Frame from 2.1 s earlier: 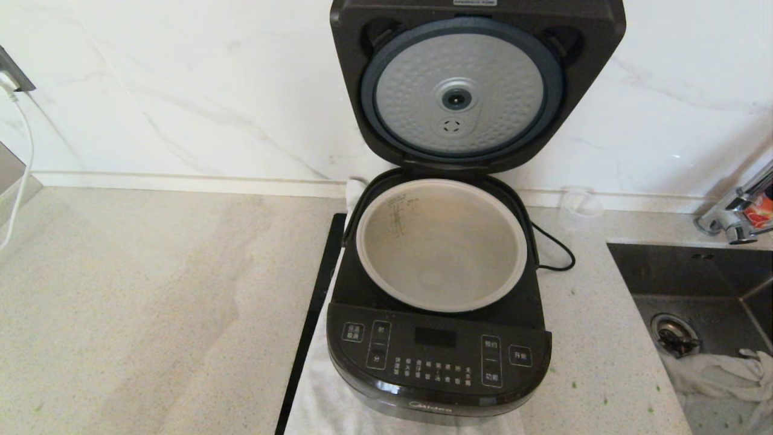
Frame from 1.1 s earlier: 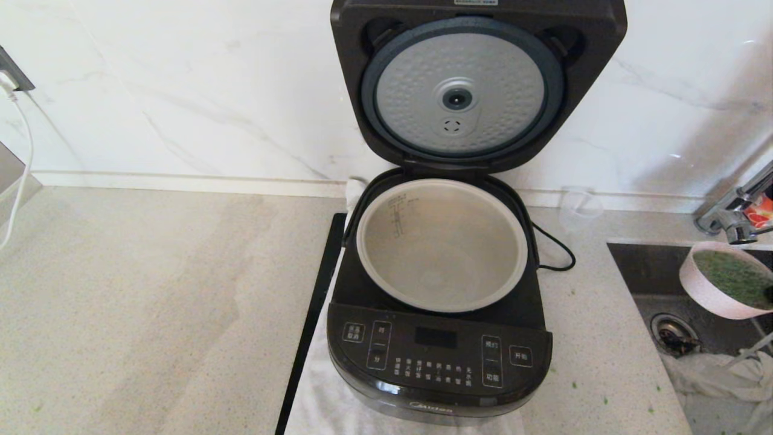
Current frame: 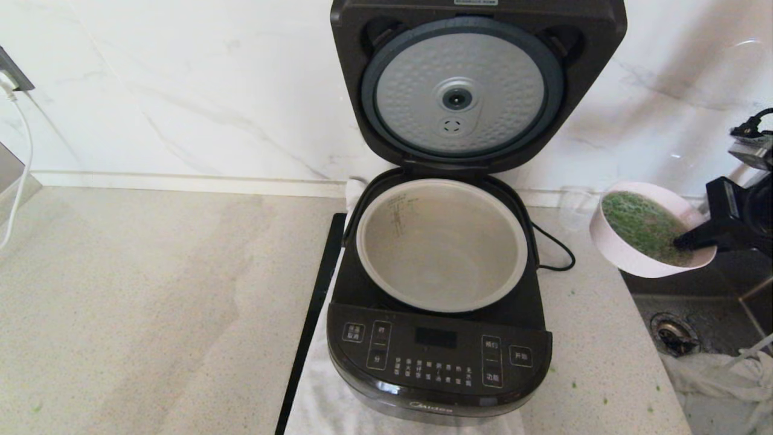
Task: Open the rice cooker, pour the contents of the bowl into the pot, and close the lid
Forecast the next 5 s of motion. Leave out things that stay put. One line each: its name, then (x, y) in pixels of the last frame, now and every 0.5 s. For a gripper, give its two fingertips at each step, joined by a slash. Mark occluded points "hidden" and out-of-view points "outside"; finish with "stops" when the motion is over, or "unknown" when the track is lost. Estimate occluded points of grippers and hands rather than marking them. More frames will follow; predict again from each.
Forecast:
pink bowl: (652, 230) (611, 229) (571, 229) (530, 229) (497, 236) (464, 243) (439, 245) (437, 233) (435, 223) (443, 203) (442, 176)
chopped green vegetables: (650, 228) (608, 230) (566, 231) (524, 232) (490, 240) (455, 248) (430, 251) (431, 240) (429, 231) (429, 230) (430, 252)
black robot gripper: (674, 243)/(681, 253) (634, 240)/(641, 249) (593, 236)/(601, 245) (553, 234)/(562, 242) (521, 241)/(531, 248) (489, 247)/(500, 253) (464, 249)/(476, 254) (462, 236)/(474, 241) (460, 225)/(472, 230) (465, 206)/(477, 210) (466, 183)/(478, 186)

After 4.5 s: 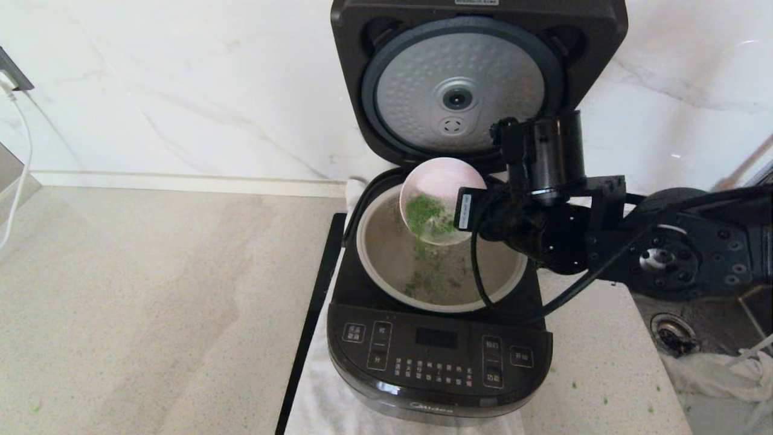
pink bowl: (443, 202) (442, 174) (437, 167) (431, 168) (428, 161) (427, 150) (508, 178) (609, 216) (697, 249) hidden hidden
chopped green vegetables: (429, 230) (430, 254) (430, 267) stops
black robot gripper: (465, 204)/(477, 208) (466, 182)/(478, 184) (461, 177)/(473, 179) (455, 178)/(467, 181) (452, 172)/(465, 175) (452, 163)/(465, 166) (531, 193)/(543, 198) (630, 233)/(640, 240) (716, 268)/(725, 277) outside outside

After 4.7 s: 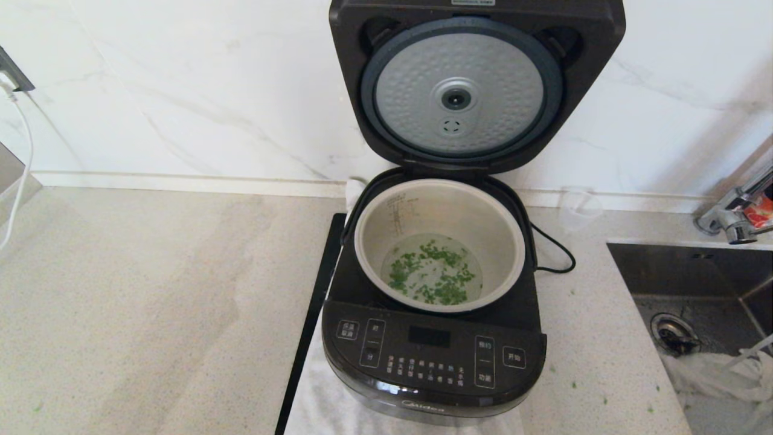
pink bowl: hidden hidden hidden hidden hidden (685, 267) (620, 234) (545, 223) (483, 220) (444, 219) (417, 211)
black robot gripper: outside outside outside outside outside (704, 285)/(711, 294) (639, 249)/(647, 258) (564, 234)/(573, 243) (504, 229)/(515, 237) (468, 225)/(479, 231) (442, 215)/(454, 220)

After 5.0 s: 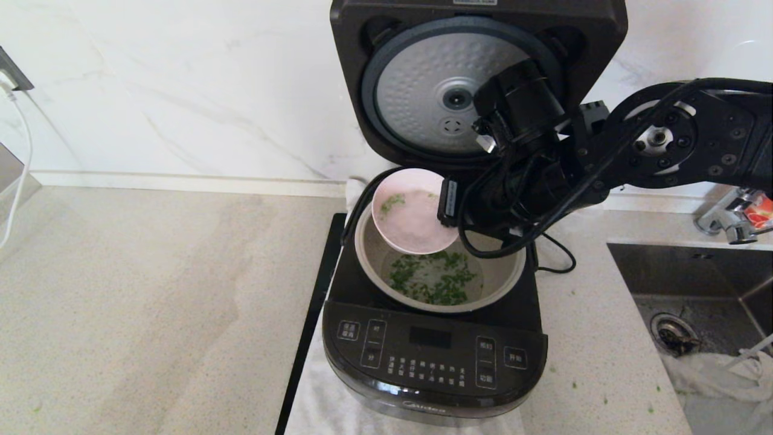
pink bowl: (417, 211) (437, 191) (441, 178) (437, 154) (432, 158) (424, 163) (452, 170) (551, 185) (650, 199) hidden hidden
black robot gripper: (442, 215)/(454, 220) (459, 192)/(471, 197) (463, 184)/(475, 187) (462, 164)/(474, 167) (456, 168)/(468, 171) (449, 175)/(461, 177) (476, 183)/(488, 186) (573, 200)/(584, 205) (670, 217)/(679, 224) outside outside

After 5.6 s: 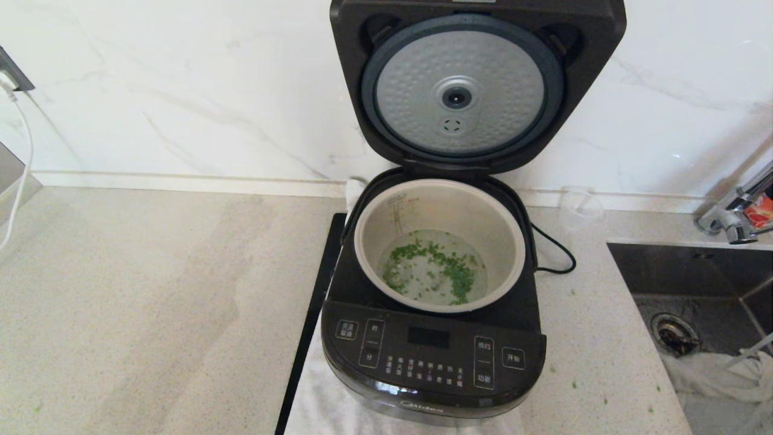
pink bowl: hidden hidden hidden hidden hidden (728, 261) (676, 233) (640, 222) (586, 223) (539, 231) (498, 239)
black robot gripper: outside outside outside outside outside (746, 280)/(753, 289) (696, 250)/(704, 258) (660, 235)/(669, 244) (607, 233)/(616, 241) (560, 240)/(570, 248) (521, 247)/(531, 255)

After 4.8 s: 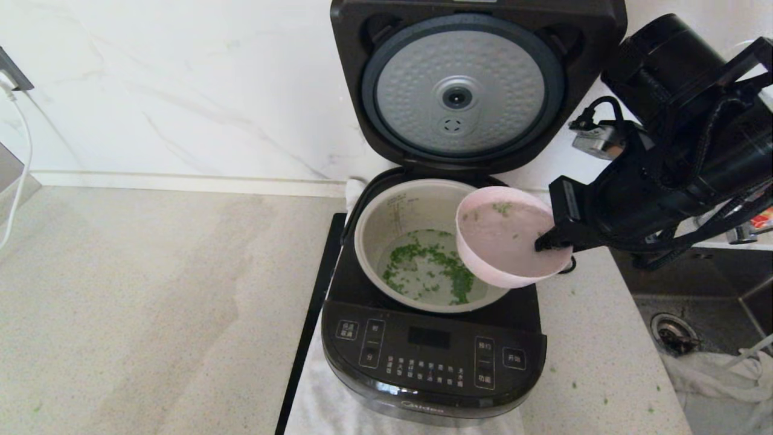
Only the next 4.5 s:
pink bowl: (513, 237) (477, 242) (458, 245) (441, 244) (440, 222) (439, 207) (442, 187) (442, 162) (441, 163) (428, 179)
black robot gripper: (535, 245)/(545, 254) (500, 249)/(511, 256) (481, 253)/(492, 260) (464, 252)/(476, 258) (464, 223)/(476, 228) (462, 207)/(474, 212) (465, 192)/(477, 196) (466, 169)/(478, 172) (464, 174)/(476, 176) (452, 190)/(464, 192)

